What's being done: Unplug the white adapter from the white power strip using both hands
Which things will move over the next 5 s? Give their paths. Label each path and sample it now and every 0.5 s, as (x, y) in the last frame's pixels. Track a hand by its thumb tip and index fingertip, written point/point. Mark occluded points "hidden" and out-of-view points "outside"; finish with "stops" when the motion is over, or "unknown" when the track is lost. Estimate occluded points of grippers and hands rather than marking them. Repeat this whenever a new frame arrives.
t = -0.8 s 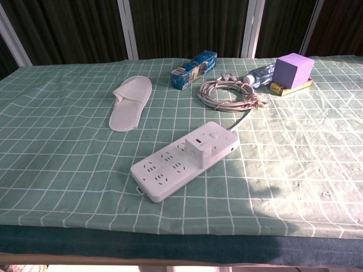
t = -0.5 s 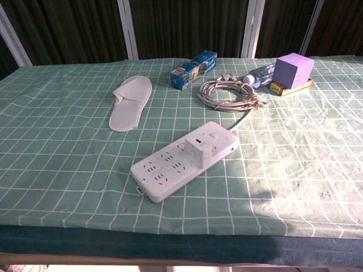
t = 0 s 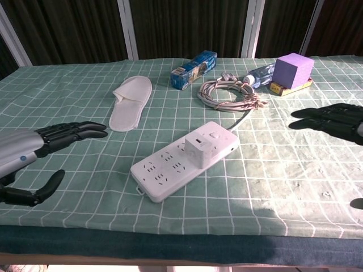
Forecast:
white adapter: (199, 150) (199, 150) (199, 150) (199, 150) (199, 150) (199, 150) (199, 150) (197, 144) (227, 119) (289, 112) (330, 142)
left robot hand: (62, 171)/(107, 134) (131, 191)/(171, 159) (142, 198)/(180, 169) (143, 199)/(180, 172) (142, 200)/(180, 174) (141, 201)/(180, 175) (141, 201)/(179, 175) (141, 200)/(179, 175) (136, 185)/(175, 159) (104, 151)/(139, 120) (49, 117)/(79, 82)
right robot hand: (351, 203)/(289, 126) (267, 184)/(216, 118) (248, 184)/(200, 122) (231, 185)/(184, 126) (213, 181)/(169, 130) (202, 173)/(164, 133) (203, 169)/(175, 142) (199, 163)/(181, 143) (228, 139)/(210, 118) (293, 131)/(268, 111) (340, 159)/(305, 142)

